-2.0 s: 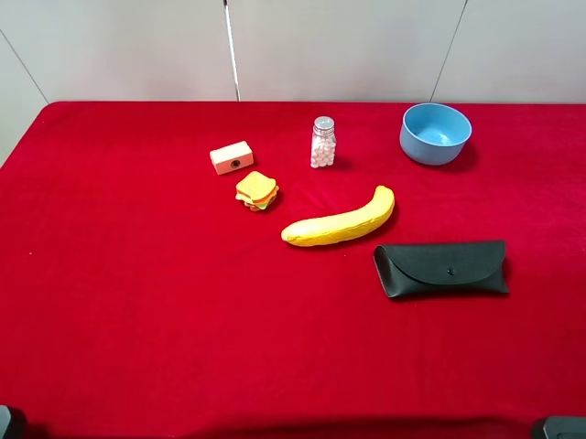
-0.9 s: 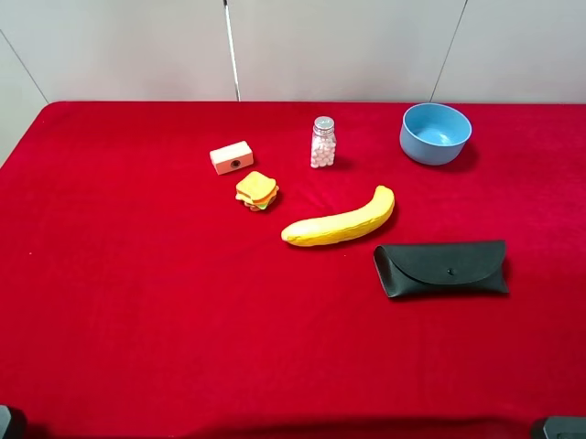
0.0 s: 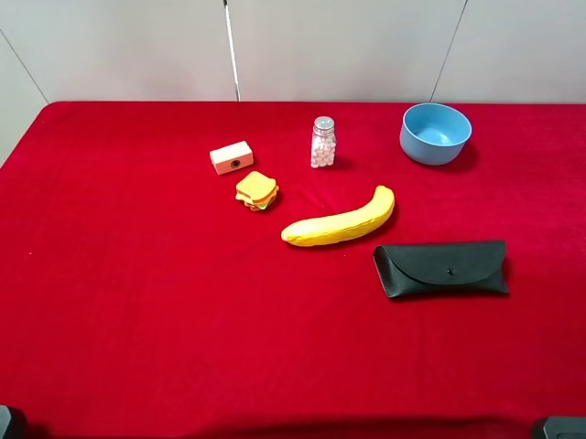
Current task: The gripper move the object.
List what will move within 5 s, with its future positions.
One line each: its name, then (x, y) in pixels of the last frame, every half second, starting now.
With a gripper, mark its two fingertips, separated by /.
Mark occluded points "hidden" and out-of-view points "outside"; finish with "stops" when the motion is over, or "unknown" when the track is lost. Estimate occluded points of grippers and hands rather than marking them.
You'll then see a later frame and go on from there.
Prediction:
black robot gripper: outside outside (54, 160)/(54, 151) (115, 133)/(113, 124) (177, 105)/(172, 97) (210, 103)/(204, 92) (225, 116)/(217, 102) (235, 131)/(225, 113) (235, 148)/(225, 128) (235, 165)/(225, 143) (236, 175)/(226, 151)

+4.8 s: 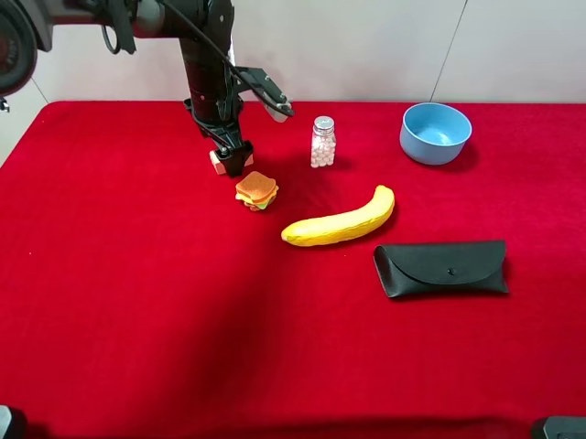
pink rectangular block: (232, 157) (232, 157) (232, 157) (232, 158) (231, 154) (229, 139) (248, 123) (292, 136) (257, 182) (230, 230) (215, 263)
black robot gripper: (235, 175)/(225, 151) (239, 177)/(227, 152) (242, 179)/(229, 153) (239, 172)/(229, 153) (235, 164)/(229, 150) (231, 148)/(226, 134) (250, 133)/(245, 120) (293, 148)/(286, 132) (262, 194)/(254, 176) (234, 242)/(225, 224) (221, 275)/(211, 256)

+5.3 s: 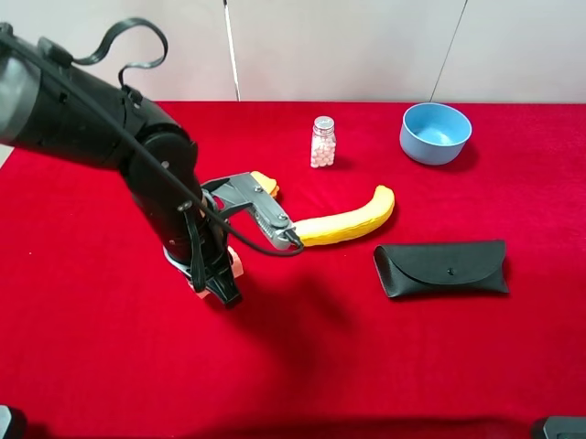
black robot gripper: (222, 284)/(211, 265) (222, 293)/(211, 273) (223, 294)/(212, 274) (224, 295)/(212, 273) (226, 297)/(210, 271) (230, 300)/(207, 265) (228, 288)/(200, 249) (185, 279)/(165, 246) (121, 278)/(112, 255) (56, 280)/(58, 268) (15, 335)/(20, 323)

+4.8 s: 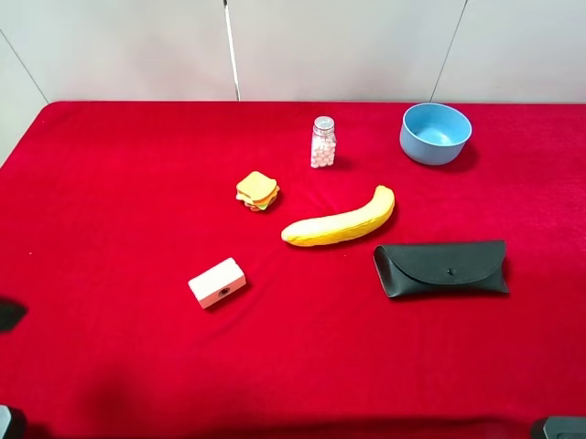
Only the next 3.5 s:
black robot gripper: (18, 322)/(23, 309) (11, 349)/(17, 337) (12, 342)/(18, 329) (6, 325)/(10, 315) outside outside outside outside

